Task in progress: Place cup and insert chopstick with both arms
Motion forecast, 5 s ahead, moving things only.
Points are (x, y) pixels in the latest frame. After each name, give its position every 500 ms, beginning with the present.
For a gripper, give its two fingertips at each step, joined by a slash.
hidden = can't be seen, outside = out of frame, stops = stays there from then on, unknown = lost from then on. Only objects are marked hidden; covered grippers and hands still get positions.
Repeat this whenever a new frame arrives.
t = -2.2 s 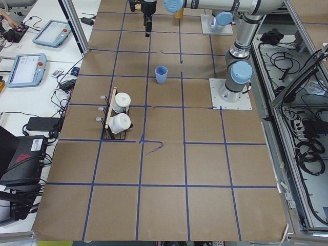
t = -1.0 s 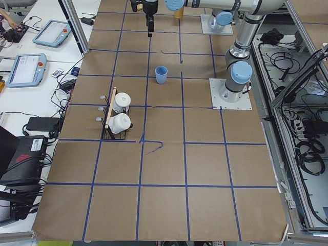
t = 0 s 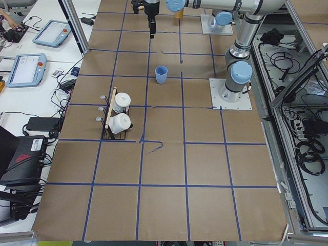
light blue cup: (161, 75) (161, 75) (161, 75) (161, 75) (161, 75) (156, 62) (150, 49) (145, 42) stops
robot's left gripper: (152, 39)/(151, 30) (154, 53)/(154, 43) (157, 78)/(157, 68) (161, 83)/(160, 73) (161, 79)/(160, 74) (158, 71)/(158, 71) (152, 52)/(152, 51) (145, 42)/(145, 42) (145, 44)/(145, 44) (144, 43)/(143, 40) (141, 42)/(139, 33)

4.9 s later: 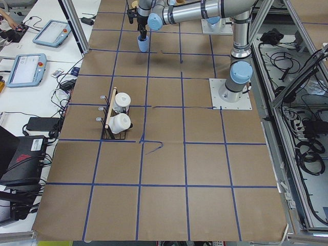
pink chopstick: hidden hidden hidden hidden hidden hidden hidden (140, 8) (139, 18) (140, 23) (141, 28)
robot's left gripper: (142, 42)/(139, 32) (144, 42)/(143, 32) (150, 40)/(149, 31) stops
robot's right gripper: outside outside outside outside outside outside outside outside (138, 8)/(138, 7) (138, 13)/(138, 12) (139, 15)/(140, 15)

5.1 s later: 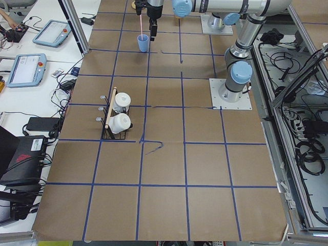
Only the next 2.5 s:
robot's right gripper: (139, 15)/(140, 15) (138, 14)/(141, 9) (143, 7)/outside outside outside outside

